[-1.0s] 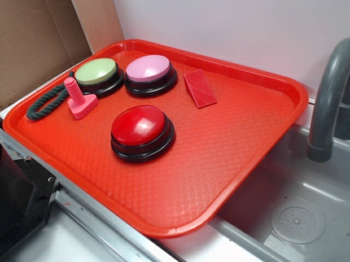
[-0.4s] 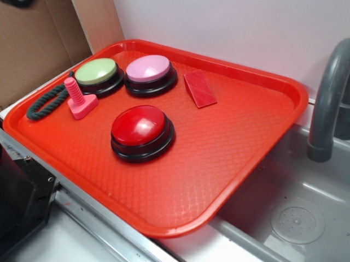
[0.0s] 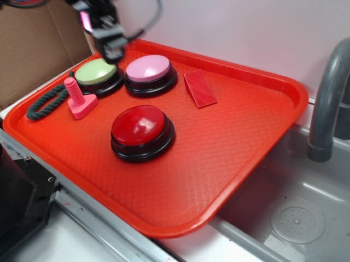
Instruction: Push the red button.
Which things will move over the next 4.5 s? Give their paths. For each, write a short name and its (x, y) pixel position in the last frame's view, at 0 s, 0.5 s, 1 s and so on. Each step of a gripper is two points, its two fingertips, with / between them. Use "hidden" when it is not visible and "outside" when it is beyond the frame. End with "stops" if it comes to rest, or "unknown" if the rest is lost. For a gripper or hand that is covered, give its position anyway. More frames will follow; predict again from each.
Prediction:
red button with black base: (143, 134) (143, 134) (143, 134) (143, 134) (143, 134) (147, 133) (164, 126) (171, 123) stops
robot's right gripper: (102, 35)/(118, 57) (143, 68)/(159, 95) (159, 66)/(174, 93) (151, 115)/(165, 145) (129, 120)/(143, 149) (119, 125)/(131, 152) (139, 121)/(150, 148) (130, 73)/(142, 97) (130, 63)/(141, 82) (133, 43)/(145, 63)

